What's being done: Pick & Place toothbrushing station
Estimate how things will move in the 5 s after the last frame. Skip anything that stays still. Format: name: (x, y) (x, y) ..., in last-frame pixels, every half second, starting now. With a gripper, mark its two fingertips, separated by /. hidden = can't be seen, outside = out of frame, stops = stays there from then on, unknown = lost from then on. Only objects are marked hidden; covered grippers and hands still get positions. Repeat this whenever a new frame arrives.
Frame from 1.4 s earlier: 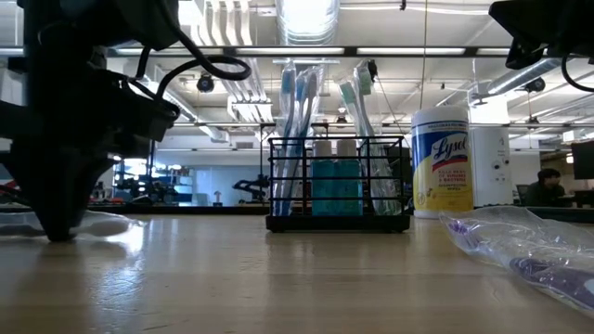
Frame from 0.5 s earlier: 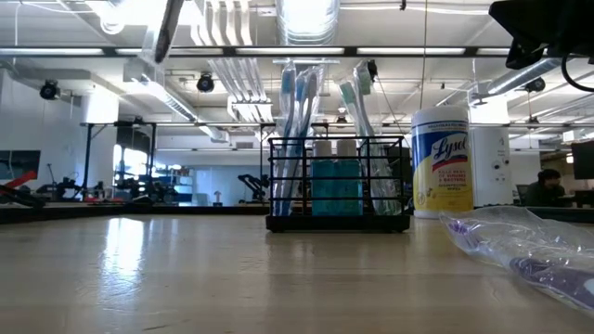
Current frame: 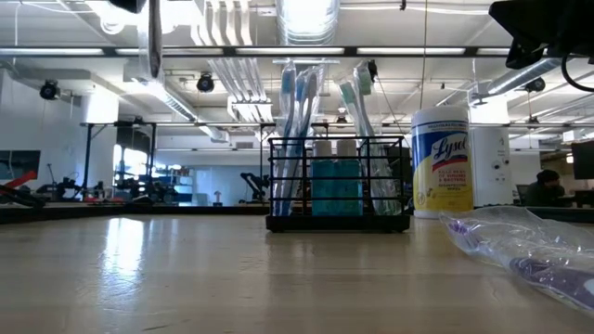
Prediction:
gray toothbrush in clear wrapper: (150, 20) (133, 36) (117, 52) (103, 66) (102, 70) (103, 74) (103, 74) (103, 74) (104, 38) hidden hidden
robot's left gripper: outside outside (112, 16)/(110, 15) (96, 26)/(94, 25) (96, 30)/(94, 28) (97, 36)/(95, 35) (98, 37)/(95, 36) (98, 38)/(95, 37) (97, 7)/(94, 5) outside outside
robot's right gripper: (490, 10)/(490, 10) (490, 10)/(490, 10) (490, 9)/(490, 9) (490, 9)/(490, 9) (490, 9)/(490, 9) (490, 9)/(490, 9) (490, 9)/(490, 9) (490, 9)/(490, 9) (490, 9)/(490, 9) (491, 7)/(491, 7) outside

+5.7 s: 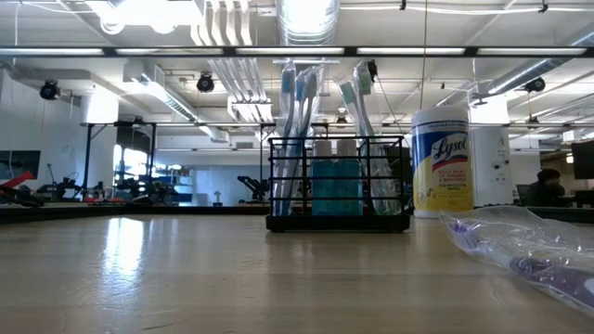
gray toothbrush in clear wrapper: hidden (339, 2) (339, 3) (343, 3) (352, 2) (365, 7) (384, 23) (388, 33) (392, 44) (391, 59) (371, 96)
robot's left gripper: outside outside outside outside outside outside outside outside (158, 18)/(158, 17) (157, 31)/(157, 30) (156, 33)/(156, 32)
robot's right gripper: outside outside outside outside outside outside outside (381, 5)/(381, 6) (387, 29)/(386, 30) (372, 35)/(372, 36) (356, 81)/(356, 81)

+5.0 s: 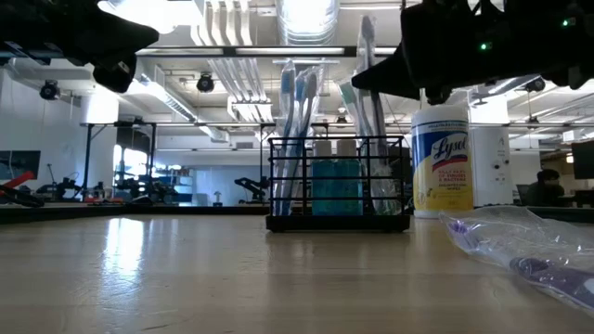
gray toothbrush in clear wrapper: (371, 96) (374, 106) (375, 113) (377, 119) (379, 125) (381, 129) stops
robot's left gripper: (156, 33)/(156, 32) (156, 32)/(155, 31) (156, 33)/(155, 32) (156, 32)/(155, 31) (155, 35)/(154, 34) (154, 46)/(153, 45) (161, 63)/(160, 62) (170, 74)/(170, 73) (235, 16)/(235, 16) outside outside
robot's right gripper: (356, 81)/(356, 81) (357, 94)/(357, 94) (356, 98)/(357, 99) (352, 92)/(356, 96) (353, 65)/(361, 76) outside (479, 4)/(479, 4) outside (494, 3)/(494, 3) (493, 13)/(493, 13) (486, 37)/(486, 37)

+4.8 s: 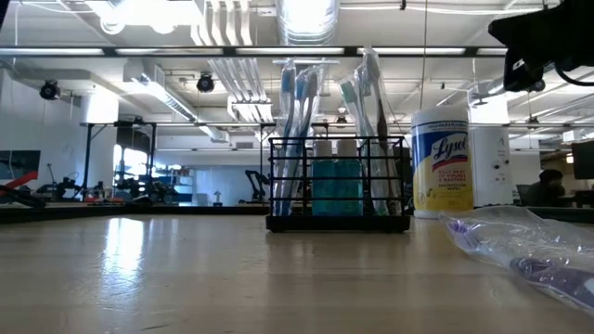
purple toothbrush in clear wrapper: (534, 260) (534, 260) (534, 260) (534, 260) (532, 272) (463, 266) (327, 189) (176, 75) (98, 9) (129, 13) (171, 16)
robot's left gripper: outside (522, 144)/outside (486, 195)/(586, 163) (486, 227)/(581, 206) (466, 255)/(549, 246) (517, 255)/(521, 254) outside outside outside outside outside
robot's right gripper: (489, 28)/(489, 28) (486, 41)/(486, 41) (485, 44)/(485, 44) (483, 46)/(483, 46) (483, 46)/(483, 46) (483, 47)/(482, 47) (482, 50)/(482, 50) (482, 49)/(482, 49) (482, 42)/(482, 42) (488, 12)/(488, 12) outside

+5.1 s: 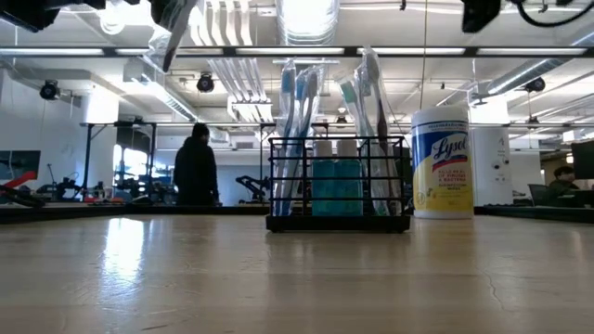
purple toothbrush in clear wrapper: (180, 17) (221, 9) (245, 9) (272, 10) (312, 12) (353, 15) (386, 52) (381, 80) (378, 115) (378, 131) (378, 131)
robot's left gripper: outside outside outside outside outside outside outside (132, 1)/outside stops
robot's right gripper: outside outside outside outside outside outside outside (376, 38)/(376, 39) (367, 78)/(367, 78) (365, 109)/(365, 109) (371, 111)/(372, 113)

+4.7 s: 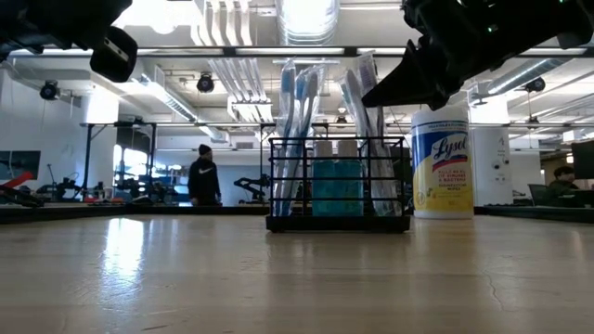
robot's left gripper: outside outside outside (135, 15)/(135, 14) (127, 21)/(127, 21) (114, 37)/(114, 37) (111, 38)/(110, 38) (110, 49)/(110, 49) (112, 61)/(109, 59) stops
robot's right gripper: (366, 110)/(366, 110) (373, 91)/(374, 97) (414, 9)/(406, 25) outside (491, 14)/(491, 15) (475, 27)/(474, 27) (500, 25)/(500, 25) (501, 45)/(500, 45) (476, 60)/(476, 60) (473, 49)/(473, 49) outside

